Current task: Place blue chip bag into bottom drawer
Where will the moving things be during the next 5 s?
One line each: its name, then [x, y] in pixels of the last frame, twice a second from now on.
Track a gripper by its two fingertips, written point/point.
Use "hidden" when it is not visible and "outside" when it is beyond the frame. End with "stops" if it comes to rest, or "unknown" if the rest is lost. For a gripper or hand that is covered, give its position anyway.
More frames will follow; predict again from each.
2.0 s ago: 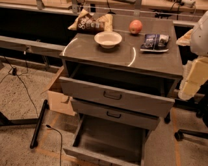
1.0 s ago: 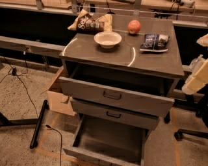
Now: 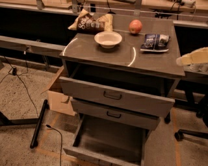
blue chip bag: [155, 43] [155, 43] [155, 43] [155, 43] [155, 43] [155, 43] [155, 43] [154, 43] [152, 42] [155, 42] [159, 44]
robot gripper: [178, 62]/[207, 41] [172, 51]/[205, 36] [166, 48]/[200, 36] [160, 47]/[193, 36] [152, 47]/[185, 34] [146, 47]/[177, 33] [140, 45]/[171, 31] [141, 43]/[163, 33] [145, 41]/[157, 35] [151, 38]/[158, 35] [159, 40]/[163, 36]

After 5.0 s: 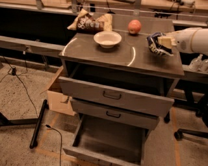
blue chip bag: [159, 44] [163, 56] [164, 61] [158, 79] [147, 100] [134, 121] [124, 130] [122, 129] [116, 127] [110, 128] [106, 134]
robot gripper: [159, 40]/[163, 36] [164, 52]/[168, 47] [167, 56]/[170, 52] [163, 75]/[166, 68] [152, 96]/[154, 89] [136, 119]/[138, 111] [124, 128]/[125, 121] [121, 128]/[123, 120] [116, 126]/[117, 120] [109, 128]/[110, 122] [106, 133]/[107, 127]

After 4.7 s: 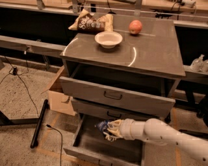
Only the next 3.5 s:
blue chip bag: [108, 130] [105, 136] [104, 138] [104, 140] [104, 143] [105, 146] stops
robot gripper: [108, 129]/[109, 124] [105, 134]/[106, 129] [104, 137]/[106, 132] [102, 138]/[105, 134] [101, 138]/[106, 132] [100, 140]/[110, 129] [102, 145]/[119, 128] [111, 145]/[122, 136]

